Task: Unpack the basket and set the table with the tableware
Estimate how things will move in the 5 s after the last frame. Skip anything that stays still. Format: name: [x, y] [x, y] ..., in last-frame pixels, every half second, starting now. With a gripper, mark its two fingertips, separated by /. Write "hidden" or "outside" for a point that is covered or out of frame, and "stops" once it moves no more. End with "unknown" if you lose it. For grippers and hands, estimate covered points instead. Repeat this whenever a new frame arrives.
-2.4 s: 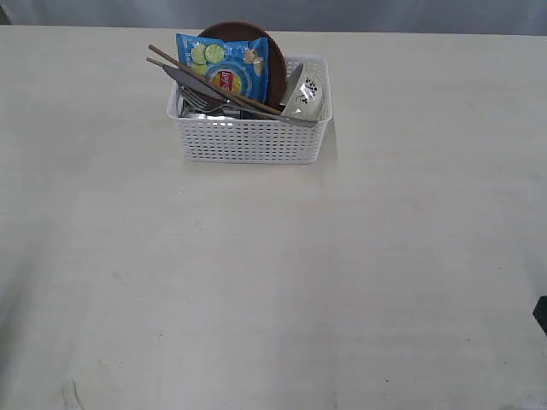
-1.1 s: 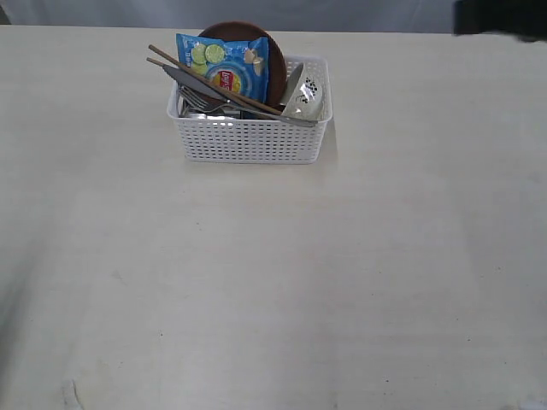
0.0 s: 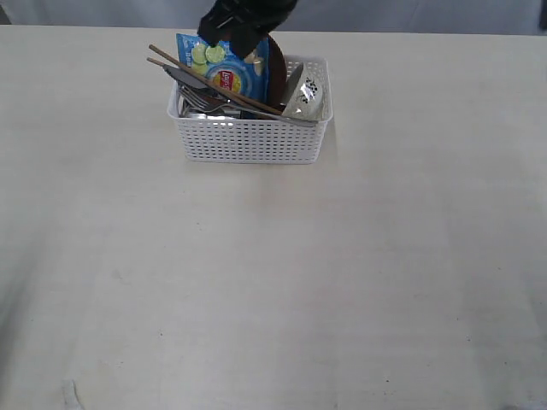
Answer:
silver fork: [246, 108] [246, 108] [246, 108] [251, 108] [246, 78] [184, 61] [112, 184] [126, 192] [140, 200] [152, 206] [154, 209]
robot's right gripper: [233, 54]/[233, 54] [211, 83]/[227, 67] [220, 109]/[239, 90] [240, 110]/[243, 107] [223, 74]/[226, 72] [157, 46]/[163, 46] [102, 159]/[108, 159] [142, 185]/[146, 185] [157, 192]/[161, 192] [151, 187]/[156, 188] [156, 194]/[160, 194]

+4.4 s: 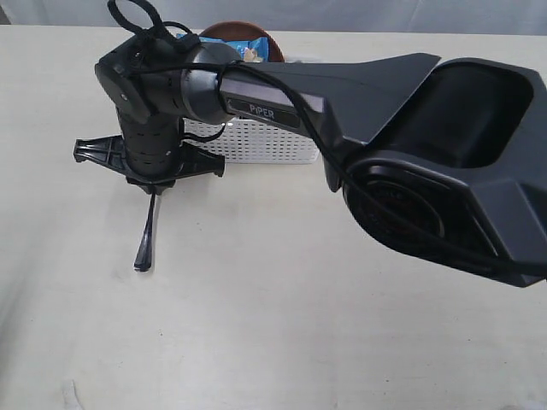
wooden chopstick: hidden hidden hidden [218, 86] [218, 86] [218, 86] [218, 79] [219, 69] [262, 44] [410, 115] [458, 163]
dark wooden chopstick: hidden hidden hidden [215, 88] [215, 88] [215, 88] [215, 81] [216, 73] [256, 41] [399, 98] [443, 139]
robot's right gripper: [152, 188]/[157, 188] [156, 194]/[160, 194] [130, 192]/[167, 195] [85, 91]/[133, 78] [188, 46]/[219, 22] [180, 87]/[205, 63] [198, 101]/[224, 81] [209, 93]/[215, 89] [210, 4]/[214, 1] [415, 39]/[420, 39] [427, 143]/[431, 144]

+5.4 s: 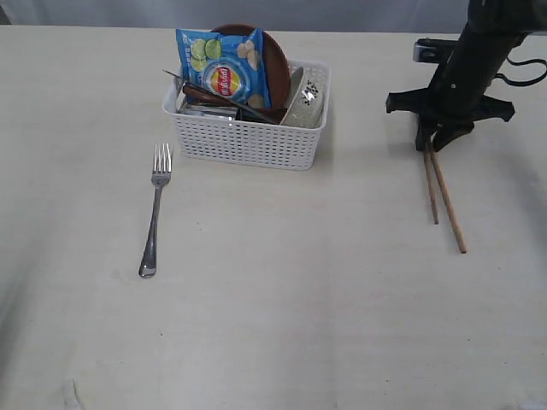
silver fork: [156, 210] [156, 210] [156, 210] [156, 210] [156, 210] [156, 210] [150, 211] [139, 211] stops
silver table knife: [220, 97] [220, 97] [220, 97] [220, 97] [217, 91] [210, 70] [148, 65] [115, 56] [123, 80] [110, 84] [97, 63]
white plastic basket: [247, 114] [247, 114] [247, 114] [247, 114] [246, 116] [244, 120] [231, 128] [207, 138] [203, 139] [200, 143] [199, 143]
blue chips bag: [223, 70] [223, 70] [223, 70] [223, 70] [223, 71] [222, 74] [206, 84] [182, 94] [178, 96] [172, 100] [170, 101]
brown round plate: [243, 69] [243, 69] [243, 69] [243, 69] [242, 71] [241, 73] [227, 82] [204, 92] [200, 93] [195, 97] [193, 98]
white patterned bowl: [303, 98] [303, 98] [303, 98] [303, 98] [301, 101] [299, 105] [288, 112] [270, 122] [266, 123] [262, 125] [261, 126]
brown wooden spoon: [234, 105] [234, 105] [234, 105] [234, 105] [233, 106] [230, 109] [217, 121] [197, 134] [193, 136] [188, 140] [186, 141]
shiny metal cup: [209, 118] [209, 118] [209, 118] [209, 118] [207, 119] [204, 120] [191, 133] [171, 147] [168, 149] [163, 154] [162, 155]
robot's right gripper: [415, 150]/[435, 152] [403, 93]/[433, 98] [247, 7]/[271, 4] [192, 98]/[209, 80] [198, 88]/[199, 87] [188, 31]/[188, 30] [129, 18]/[130, 18] [80, 1]/[81, 1] [117, 38]/[118, 38] [99, 27]/[100, 27] outside

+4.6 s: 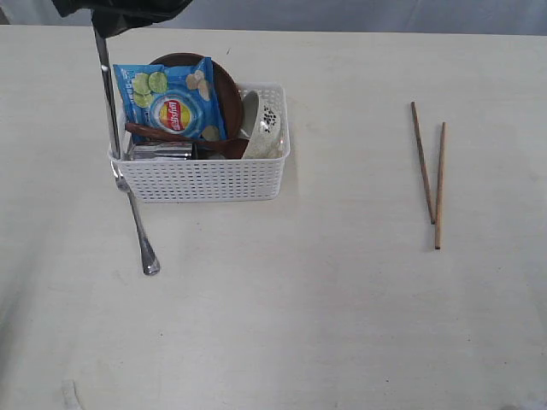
silver table knife: [107, 83] [95, 58] [144, 143] [196, 106] [230, 87] [187, 135] [144, 184] [110, 222] [112, 220] [115, 218] [115, 217]
white plastic basket: [199, 143] [199, 143] [199, 143] [212, 116] [223, 94] stops
blue chips bag: [170, 101] [170, 101] [170, 101] [181, 76] [190, 56] stops
brown round plate: [193, 98] [193, 98] [193, 98] [201, 74] [207, 55] stops
white patterned bowl: [261, 126] [261, 126] [261, 126] [267, 94] [273, 69] stops
brown wooden spoon: [186, 141] [186, 141] [186, 141] [198, 112] [208, 90] hidden hidden hidden hidden hidden hidden
shiny metal cup: [162, 155] [162, 155] [162, 155] [176, 127] [187, 103] hidden hidden hidden hidden hidden hidden
robot's right gripper: [99, 27]/[100, 27] outside [130, 94]/[131, 94] [175, 80]/[176, 79] [223, 41]/[224, 40] [102, 91]/[103, 91] [74, 179]/[76, 179] [103, 179]/[103, 179] [124, 204]/[124, 204] [132, 217]/[132, 217] [125, 220]/[125, 220]

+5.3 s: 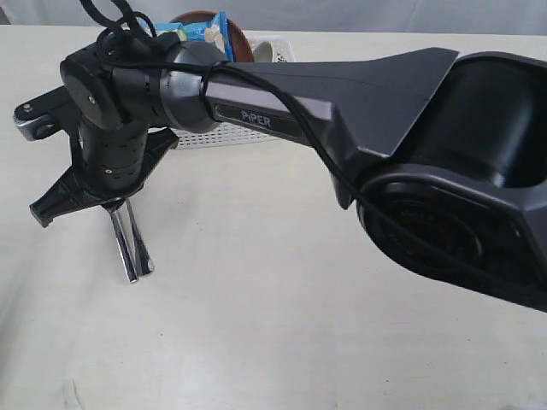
silver table knife: [115, 217] [112, 219] [103, 224] [98, 226] stops
robot's right gripper: [108, 207]/[108, 207] [116, 221]/[116, 221] [125, 245]/[125, 245] [97, 271]/[97, 271] [137, 188]/[137, 188] [164, 201]/[164, 201] [154, 226]/[154, 226] [136, 247]/[136, 247] [127, 255]/[127, 255] [86, 169]/[86, 169] [113, 168]/[113, 168]

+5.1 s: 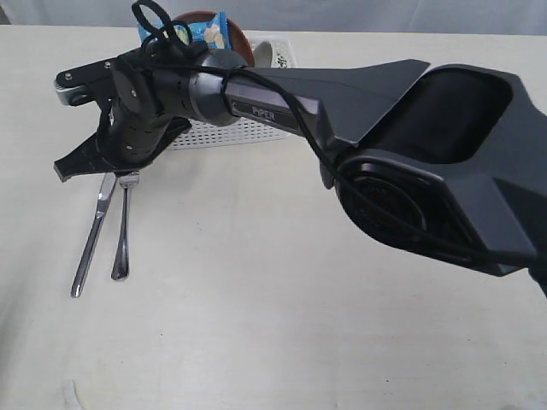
silver fork: [125, 214] [126, 219] [129, 224] stops
robot's right gripper: [116, 171]/[116, 171] [125, 181]/[125, 181] [130, 187]/[130, 187] [125, 165]/[125, 165] [149, 249]/[149, 249] [142, 264]/[142, 264] [140, 270]/[140, 270] [131, 273]/[131, 273] [175, 98]/[175, 98] [251, 41]/[251, 41] [228, 55]/[228, 55]

